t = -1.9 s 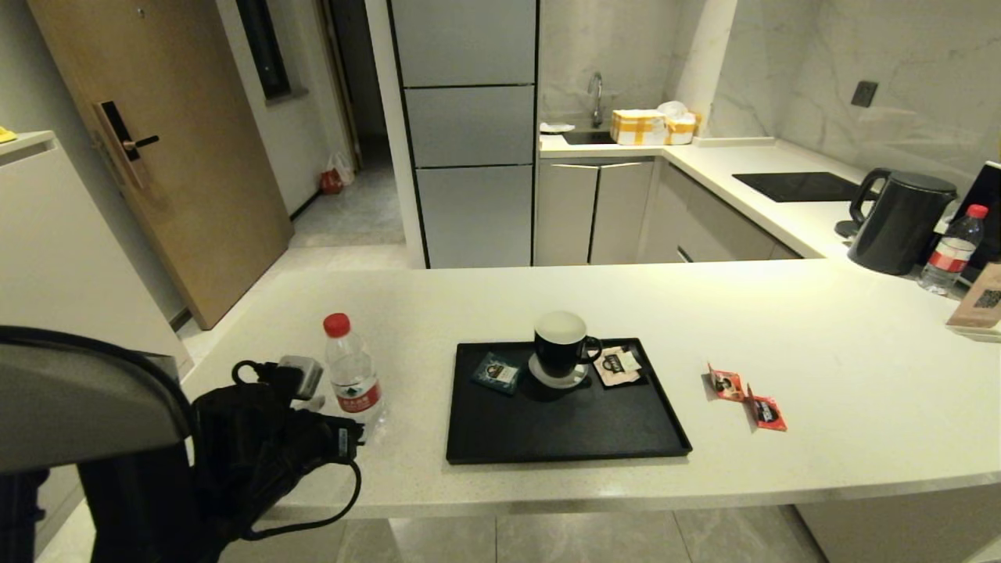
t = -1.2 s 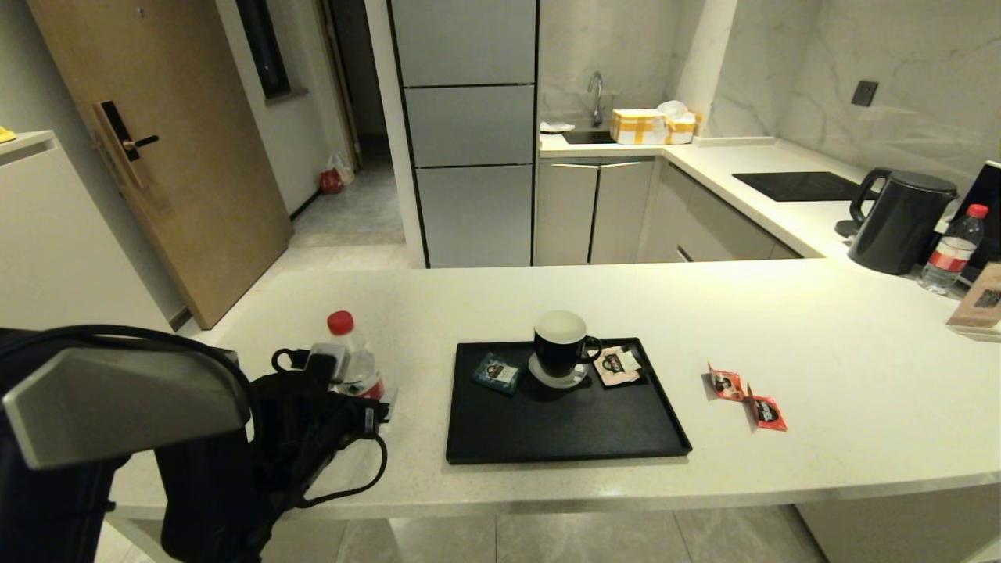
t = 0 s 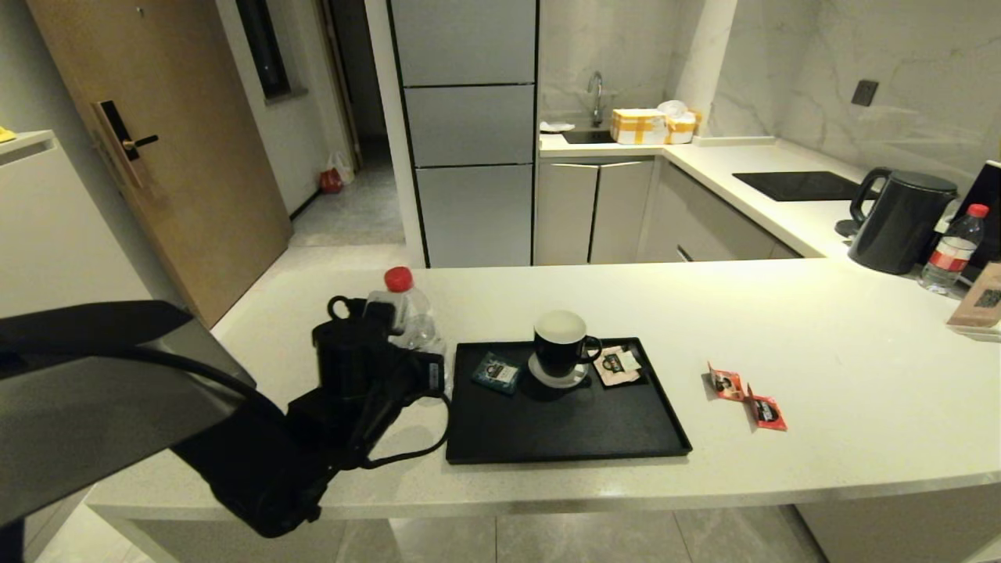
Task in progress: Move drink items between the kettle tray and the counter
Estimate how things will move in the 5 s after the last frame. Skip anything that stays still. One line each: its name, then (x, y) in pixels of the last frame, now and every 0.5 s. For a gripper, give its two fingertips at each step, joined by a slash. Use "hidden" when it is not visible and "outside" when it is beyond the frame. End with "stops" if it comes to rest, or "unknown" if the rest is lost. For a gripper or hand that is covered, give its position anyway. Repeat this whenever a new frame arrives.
red-capped water bottle: (419, 338) (467, 338) (474, 366) (473, 373) stops
robot's left gripper: (414, 330)/(448, 335) (464, 332)/(497, 338) (466, 355)/(497, 362) (459, 362)/(502, 372) (446, 366)/(503, 380) (417, 383)/(486, 404) (343, 368)/(389, 376) (82, 385)/(87, 383) outside outside outside

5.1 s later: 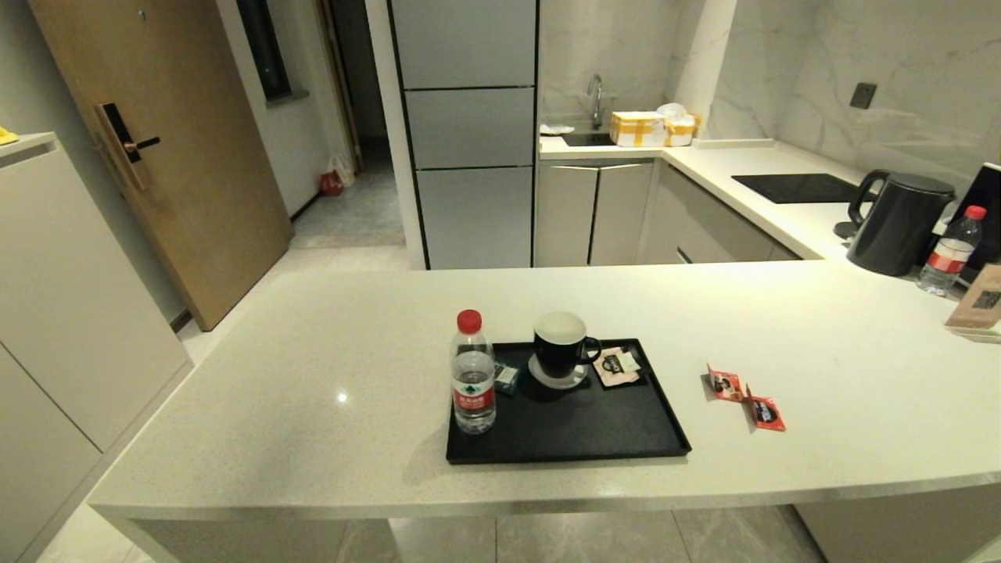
red tea packet: (765, 411) (765, 411) (765, 411) (765, 411) (765, 411) (765, 411) (765, 411) (765, 411) (765, 411) (775, 402) (730, 393)
robot's right gripper: outside outside outside outside (976, 389)/(979, 389) (809, 372)/(811, 372) (756, 369)/(782, 377) (734, 385)/(787, 401) (740, 392)/(777, 404) (762, 391)/(764, 391) (722, 372)/(724, 372)

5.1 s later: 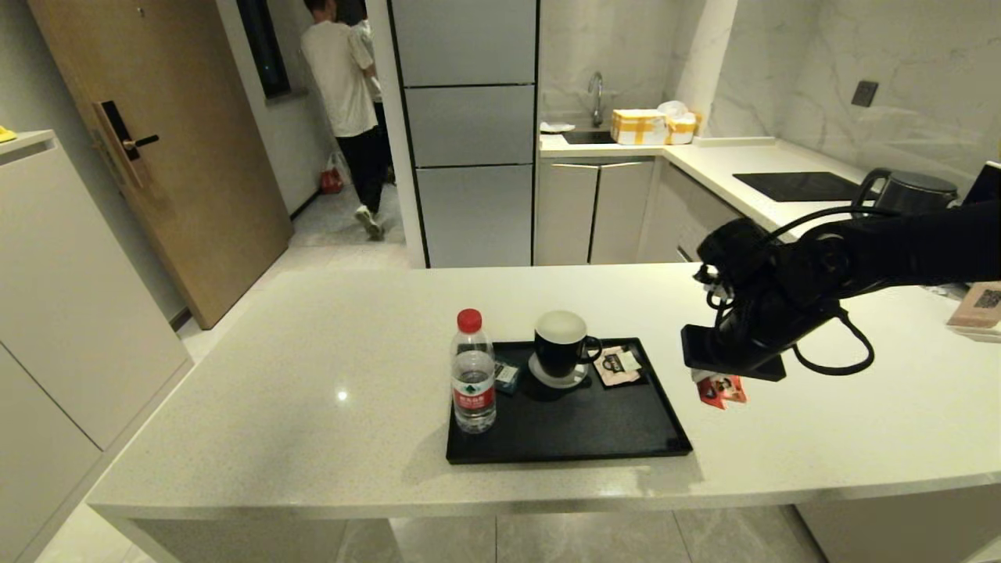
red tea packet: (710, 391) (637, 408) (601, 424) (588, 430) stops
robot's right gripper: (698, 372)/(700, 372) (626, 391)/(628, 391) (584, 398)/(594, 397) (571, 398)/(616, 393) (693, 368)/(748, 379) (774, 361)/(776, 362) (739, 349)/(760, 354) (706, 361)/(753, 371) (695, 369)/(751, 381) (724, 371)/(726, 372) (714, 359)/(716, 359)

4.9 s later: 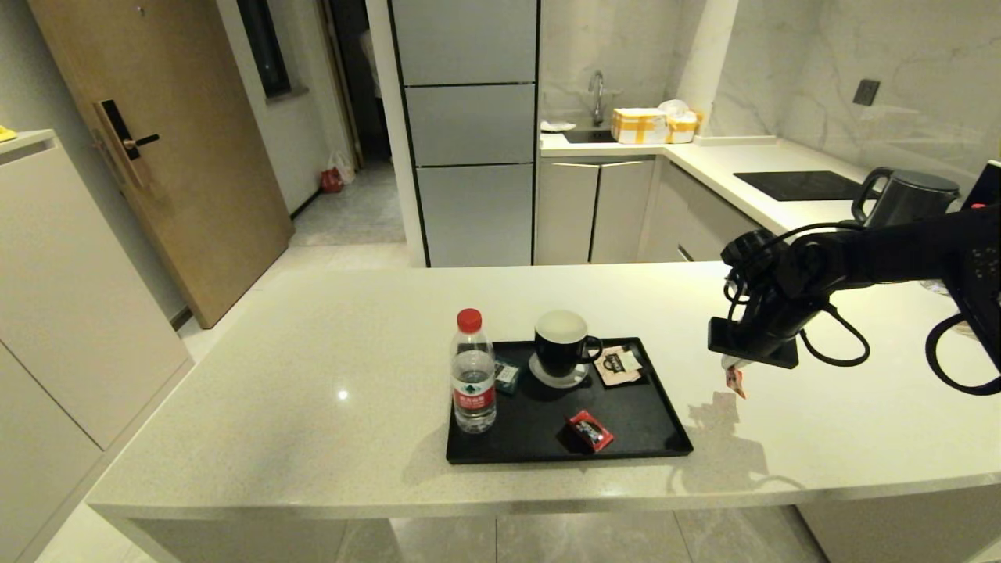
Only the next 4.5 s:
orange-red tea packet: (734, 377) (675, 396) (640, 422) stops
robot's right gripper: (726, 359)/(728, 359) (666, 376)/(668, 376) (641, 392)/(658, 392) (648, 382)/(693, 384) (841, 378)/(843, 379) outside outside outside stops

